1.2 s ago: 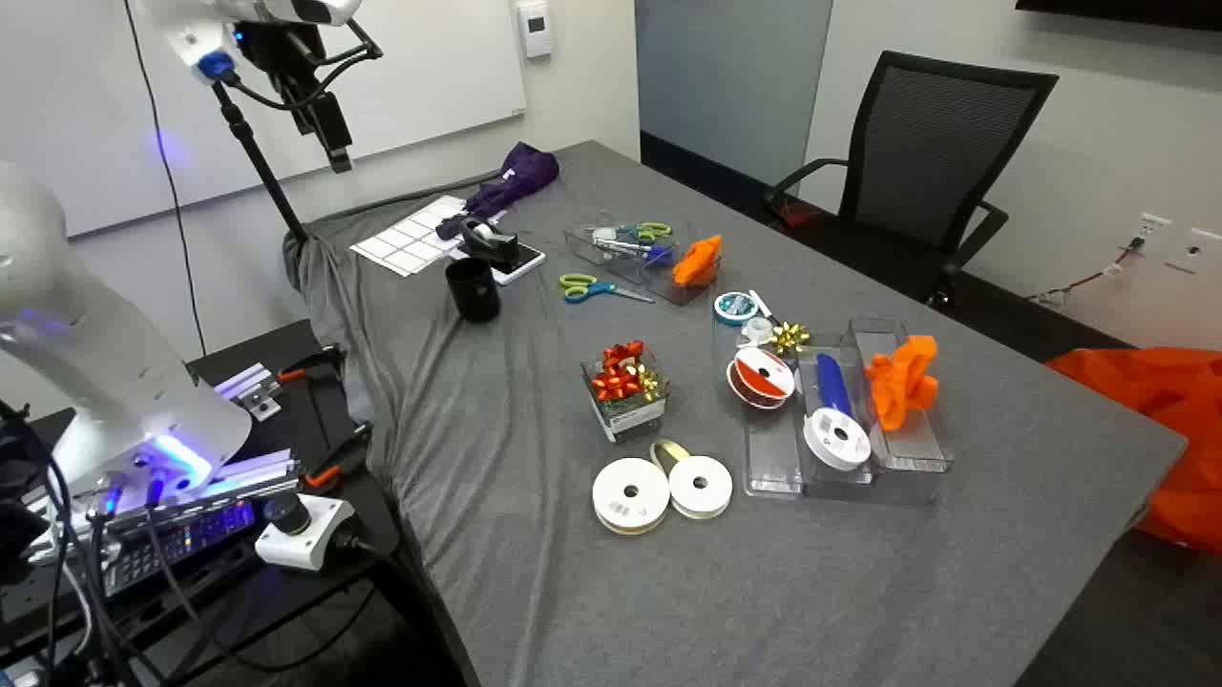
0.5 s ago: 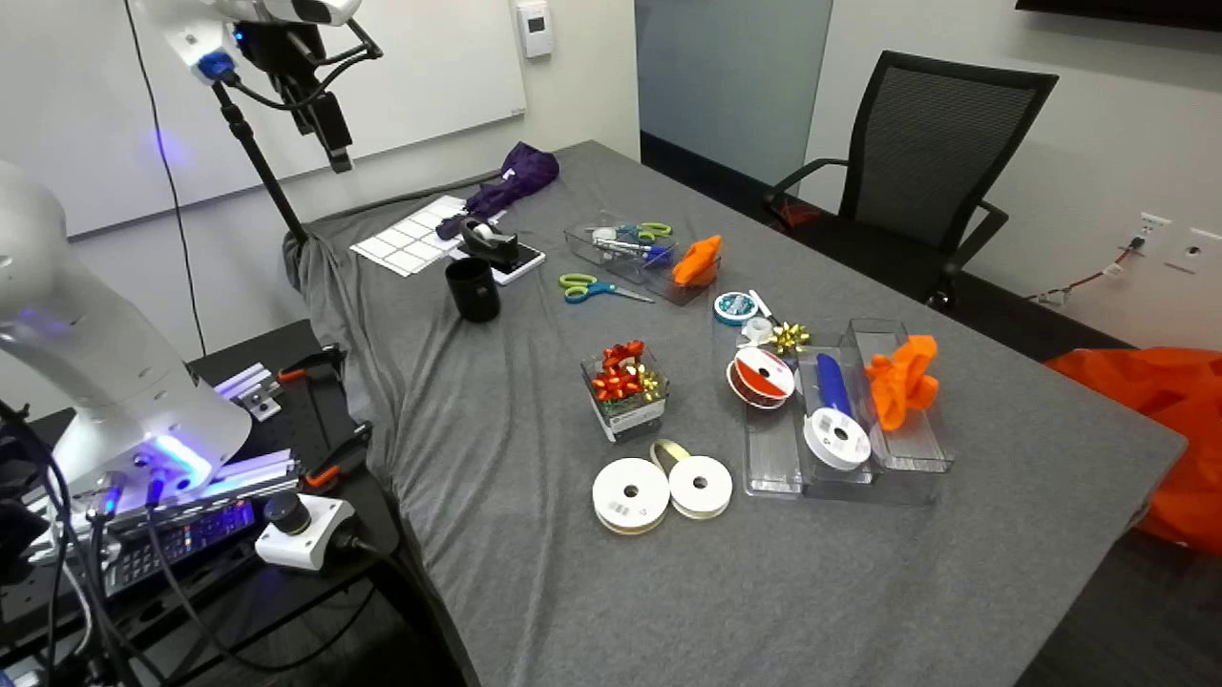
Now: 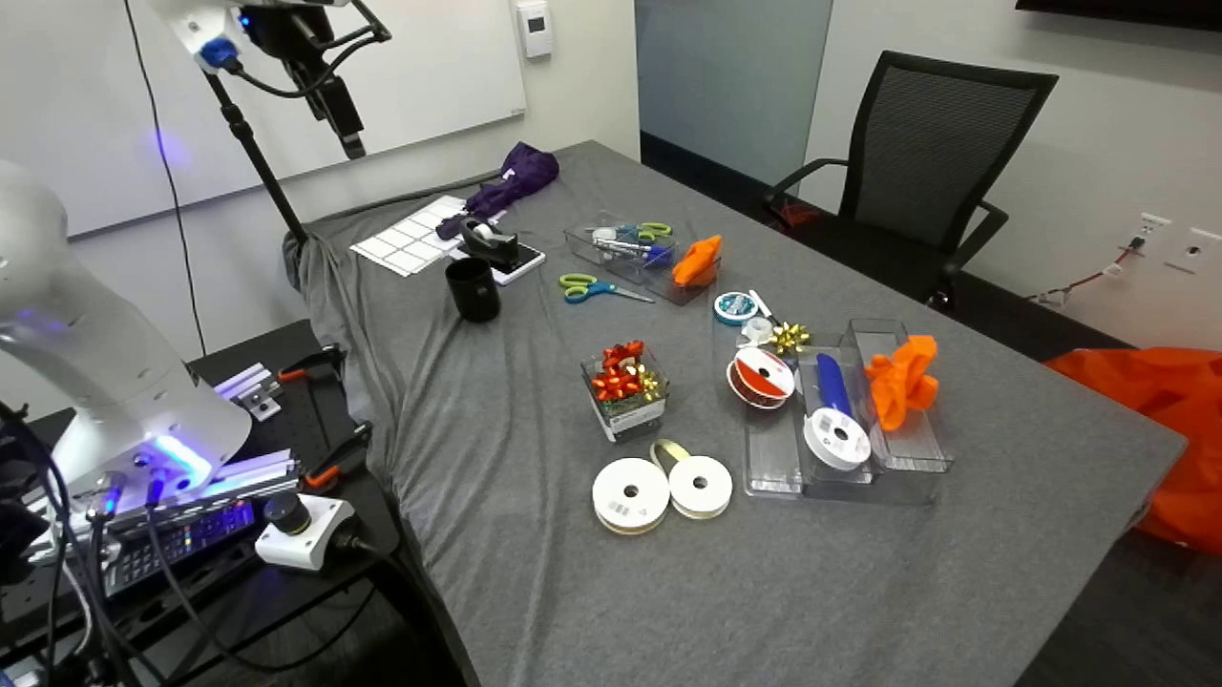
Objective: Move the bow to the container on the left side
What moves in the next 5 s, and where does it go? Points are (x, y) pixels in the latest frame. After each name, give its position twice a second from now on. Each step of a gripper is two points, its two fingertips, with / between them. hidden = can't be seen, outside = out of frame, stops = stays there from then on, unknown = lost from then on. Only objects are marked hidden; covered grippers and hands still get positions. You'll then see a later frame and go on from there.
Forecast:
gripper: (358, 154)/(327, 119) (432, 144)/(408, 110) (476, 161)/(457, 129) (477, 158)/(457, 126) (512, 204)/(495, 170) (562, 275)/(549, 238) (600, 312)/(586, 276) (631, 332)/(609, 302) (636, 352)/(607, 324) (630, 358)/(615, 343) (622, 350)/(622, 349)

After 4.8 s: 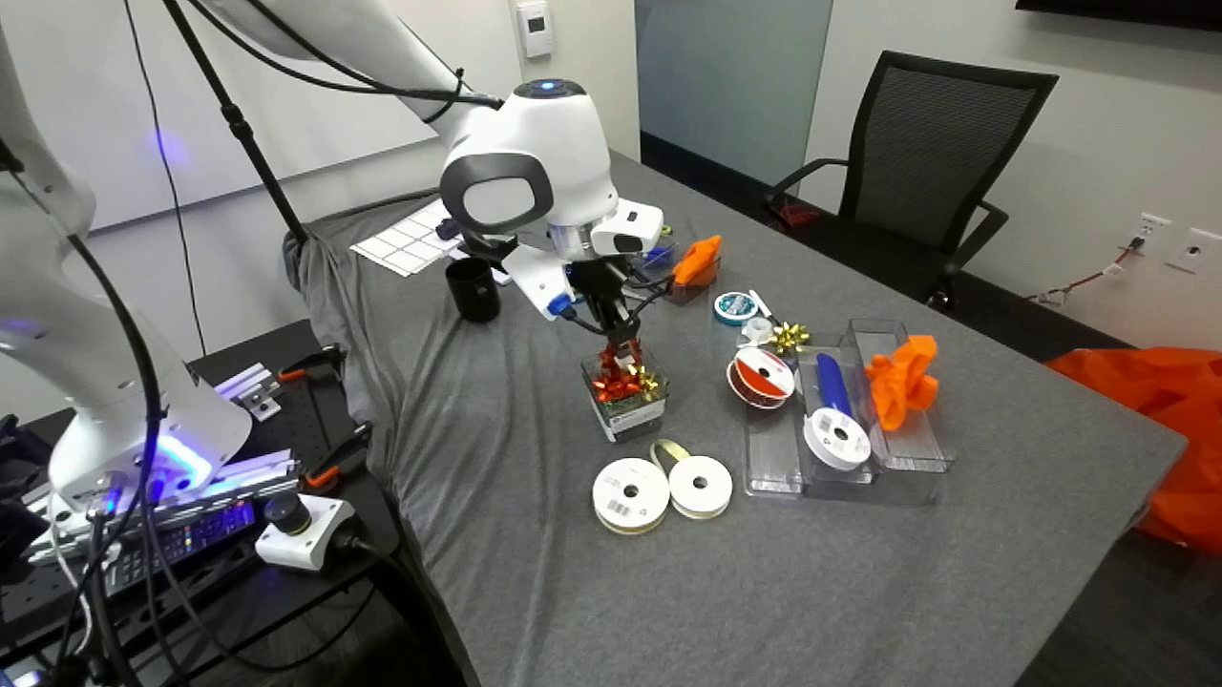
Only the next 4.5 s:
red gift bow: (621, 355) (610, 324) (592, 225) (612, 180) (621, 183) (606, 185) (592, 200) (588, 222) (587, 229) (586, 236)
gripper: (625, 354)/(620, 350) (615, 326)/(614, 326) (594, 224)/(594, 223) (613, 180)/(613, 179) (620, 183)/(621, 182) (607, 180)/(607, 180) (589, 202)/(589, 201) (589, 225)/(590, 224) (588, 236)/(591, 221) (589, 234)/(589, 201)

